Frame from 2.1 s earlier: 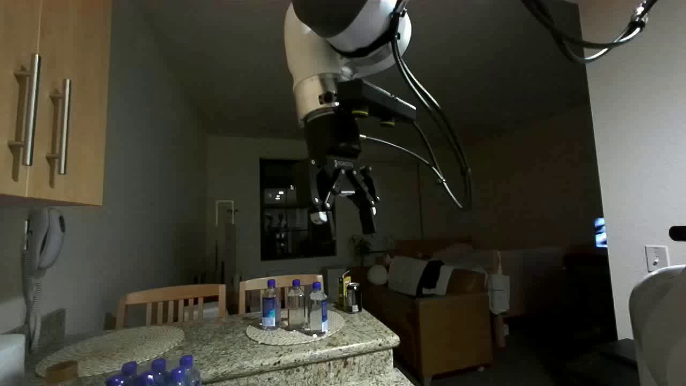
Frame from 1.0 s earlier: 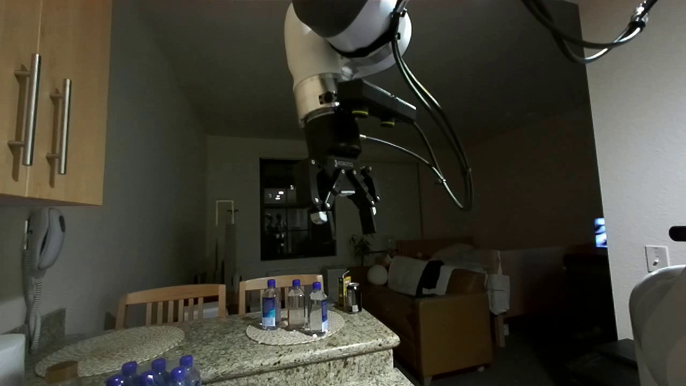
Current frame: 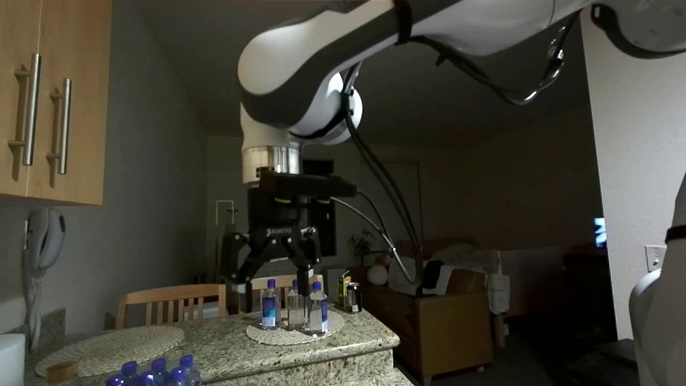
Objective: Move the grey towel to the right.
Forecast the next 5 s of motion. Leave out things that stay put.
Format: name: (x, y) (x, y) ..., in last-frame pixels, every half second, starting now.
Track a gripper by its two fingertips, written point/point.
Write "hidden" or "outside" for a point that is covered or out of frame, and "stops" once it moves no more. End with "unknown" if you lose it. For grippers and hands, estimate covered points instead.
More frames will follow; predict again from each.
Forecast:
gripper: (303, 295)/(251, 310) (304, 346)/(250, 365) (300, 349)/(245, 367) (296, 381)/outside outside outside outside outside outside outside outside

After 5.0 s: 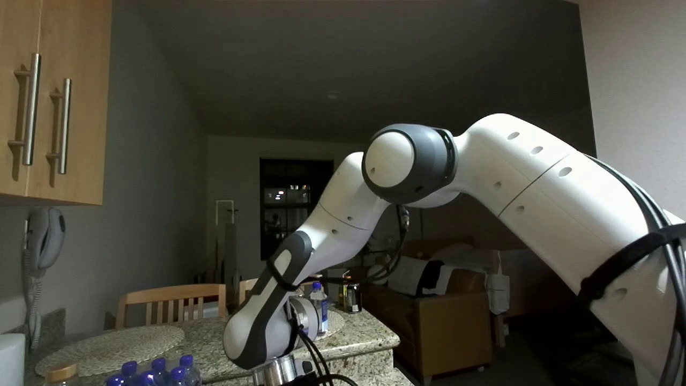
grey towel: hidden hidden hidden hidden hidden hidden (268, 374) (282, 364) (300, 362) (320, 362) (340, 362)
gripper: outside outside outside outside outside outside (261, 380)/(254, 381) (278, 335)/(272, 336) (310, 332)/(305, 333) (320, 313)/(315, 313) (355, 322)/(350, 322)

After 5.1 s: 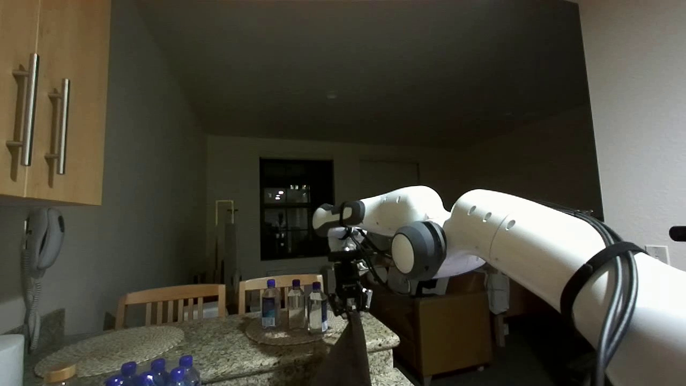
grey towel: (343, 362) (357, 370) (371, 373) (384, 379) (381, 382) (376, 382) stops
gripper: (359, 327)/(354, 327) (368, 350)/(363, 352) (389, 358)/(384, 360) (410, 369)/(405, 371) outside (427, 370)/(400, 377) (402, 352)/(370, 358) (385, 326)/(355, 329) (384, 321)/(356, 325) (375, 333)/(343, 333) (361, 341)/(329, 345)

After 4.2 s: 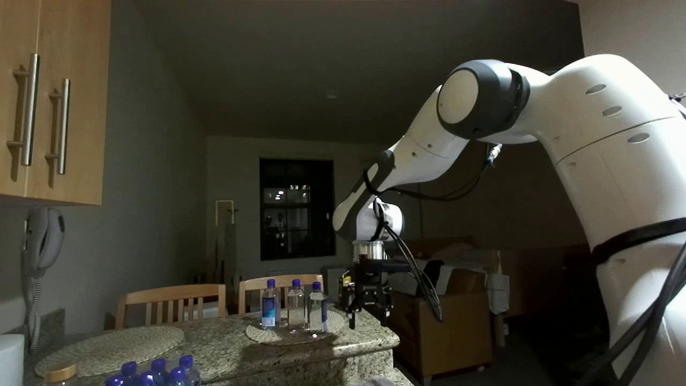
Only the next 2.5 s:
gripper: (383, 326)/(355, 328) (369, 337)/(337, 337) (364, 343)/(333, 350) (369, 337)/(340, 350) stops

